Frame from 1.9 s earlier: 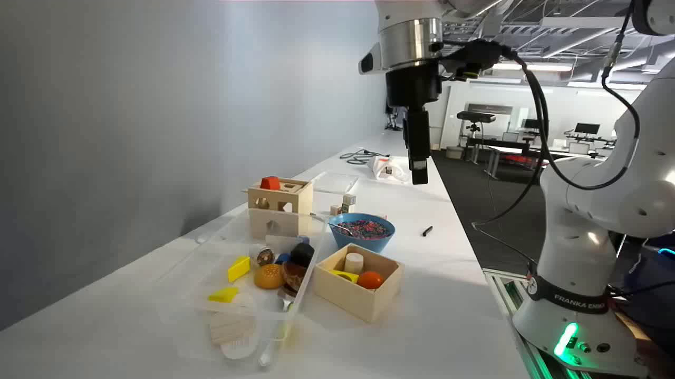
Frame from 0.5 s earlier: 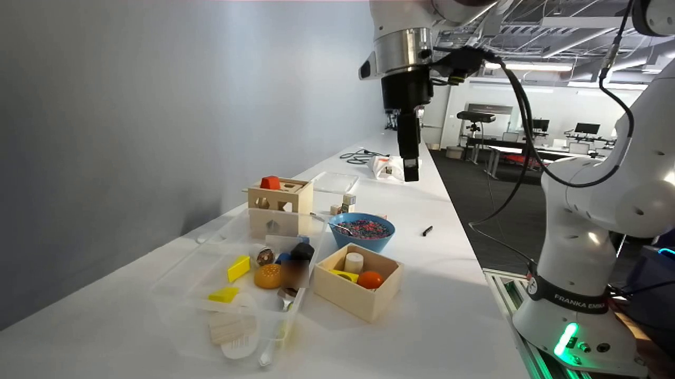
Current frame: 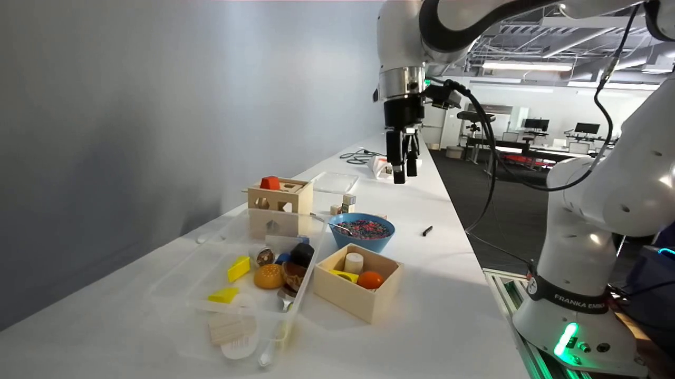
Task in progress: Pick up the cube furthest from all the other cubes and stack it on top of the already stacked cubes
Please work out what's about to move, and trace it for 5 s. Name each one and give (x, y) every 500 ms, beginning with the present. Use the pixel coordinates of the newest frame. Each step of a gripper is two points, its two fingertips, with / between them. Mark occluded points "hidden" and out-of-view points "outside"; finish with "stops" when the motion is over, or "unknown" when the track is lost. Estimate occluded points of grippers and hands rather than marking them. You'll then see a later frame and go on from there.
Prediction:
gripper: (411, 176)/(399, 183) (410, 174)/(394, 183) (407, 178)/(390, 182) (402, 182)/(388, 184) (395, 182)/(380, 187) (392, 193)/(381, 199) (391, 203)/(379, 208) (391, 205)/(378, 211) (384, 214)/(370, 218) (384, 213)/(372, 218) (390, 211)/(375, 216)

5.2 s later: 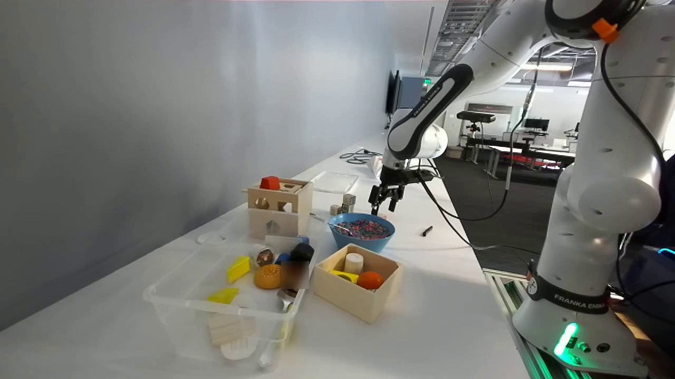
wooden cube with red print: (382, 218) (382, 218) (381, 218) (381, 218) (382, 206) (383, 193) (372, 189) (363, 185) (359, 183) (355, 183) (353, 186)
gripper: (391, 210)/(375, 215) (390, 211)/(374, 215) (387, 213)/(373, 217) (382, 216)/(376, 219) (382, 212)/(377, 213) (383, 191)/(378, 192) (364, 183)/(360, 184) (364, 183)/(360, 185) (361, 182)/(356, 183) (355, 182)/(349, 184) (354, 184)/(348, 186)

